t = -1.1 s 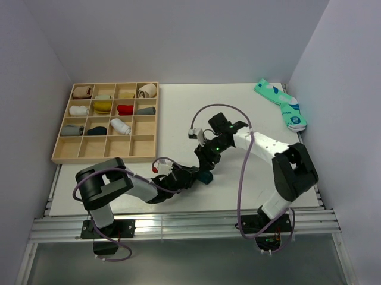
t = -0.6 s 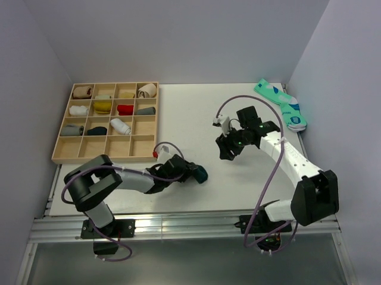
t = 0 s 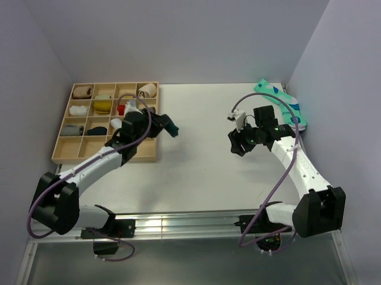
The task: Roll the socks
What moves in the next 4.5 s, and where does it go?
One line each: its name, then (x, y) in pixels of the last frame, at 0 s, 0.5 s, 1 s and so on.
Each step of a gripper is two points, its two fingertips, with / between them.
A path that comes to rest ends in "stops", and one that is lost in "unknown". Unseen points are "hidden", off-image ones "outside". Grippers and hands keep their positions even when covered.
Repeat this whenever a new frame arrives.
dark green rolled sock: (170, 126) (153, 121) (151, 121) (149, 121) (146, 126) (145, 127) (144, 128) stops
robot's left gripper: (166, 123)/(169, 119) (148, 116)/(150, 112) (146, 119)/(148, 115) (145, 121)/(148, 117) (141, 128)/(145, 124) (140, 129)/(145, 124) (134, 131)/(143, 123) (136, 114)/(146, 106) (168, 137)/(180, 134) unknown
robot's right gripper: (232, 151)/(239, 143) (236, 151)/(243, 143) (239, 155)/(247, 146) (239, 155)/(246, 147) (239, 155)/(246, 147) (238, 155)/(245, 146) (237, 156)/(245, 148) (235, 152)/(243, 143) (233, 148)/(244, 137) unknown

